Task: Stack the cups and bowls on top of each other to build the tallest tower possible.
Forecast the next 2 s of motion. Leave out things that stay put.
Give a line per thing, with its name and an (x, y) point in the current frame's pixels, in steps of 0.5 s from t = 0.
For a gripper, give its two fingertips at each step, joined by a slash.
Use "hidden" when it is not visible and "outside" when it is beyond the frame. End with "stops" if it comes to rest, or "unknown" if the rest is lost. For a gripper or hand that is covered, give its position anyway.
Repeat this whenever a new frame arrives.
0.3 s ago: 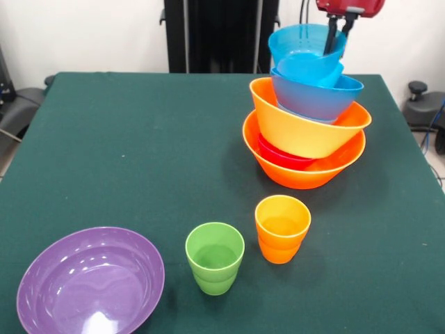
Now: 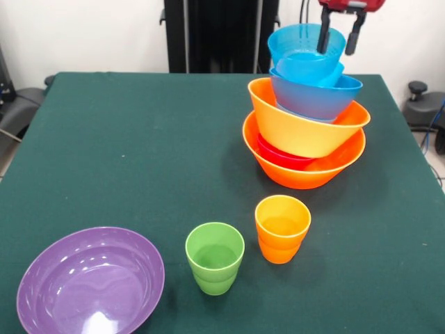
robot gripper: (321, 53)/(349, 54) (329, 35)/(360, 36) (343, 25)/(361, 25) (350, 23)/(359, 23) (350, 23)/(359, 23)

